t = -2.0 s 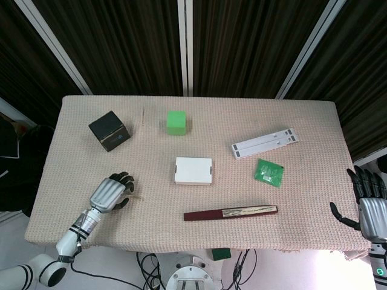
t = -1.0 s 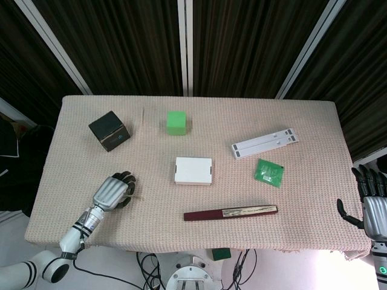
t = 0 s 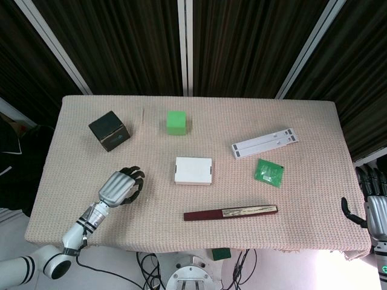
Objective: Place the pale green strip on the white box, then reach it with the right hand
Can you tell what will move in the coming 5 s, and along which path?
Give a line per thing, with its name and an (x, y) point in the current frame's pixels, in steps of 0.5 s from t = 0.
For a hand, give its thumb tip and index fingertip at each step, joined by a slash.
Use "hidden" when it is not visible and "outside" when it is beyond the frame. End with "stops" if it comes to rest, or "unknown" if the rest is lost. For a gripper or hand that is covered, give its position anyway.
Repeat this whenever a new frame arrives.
pale green strip: (137, 190) (172, 172) (185, 170) (190, 169) stops
left robot hand: (137, 192)/(140, 188) (171, 172)/(174, 169) (183, 168)/(187, 164) (188, 166)/(194, 160) (189, 167)/(200, 157) (186, 171)/(199, 156) (124, 187)/(134, 156) (67, 195)/(62, 155) (62, 197)/(56, 157) (61, 198)/(54, 158) (59, 199)/(52, 159)
right robot hand: (343, 198)/(356, 167) (347, 199)/(360, 169) (351, 198)/(364, 168) (353, 197)/(366, 167) (353, 197)/(366, 167) (348, 197)/(362, 166) (301, 194)/(296, 166) (235, 208)/(227, 172) (204, 204)/(202, 173) (197, 199)/(197, 171) (198, 202)/(198, 174)

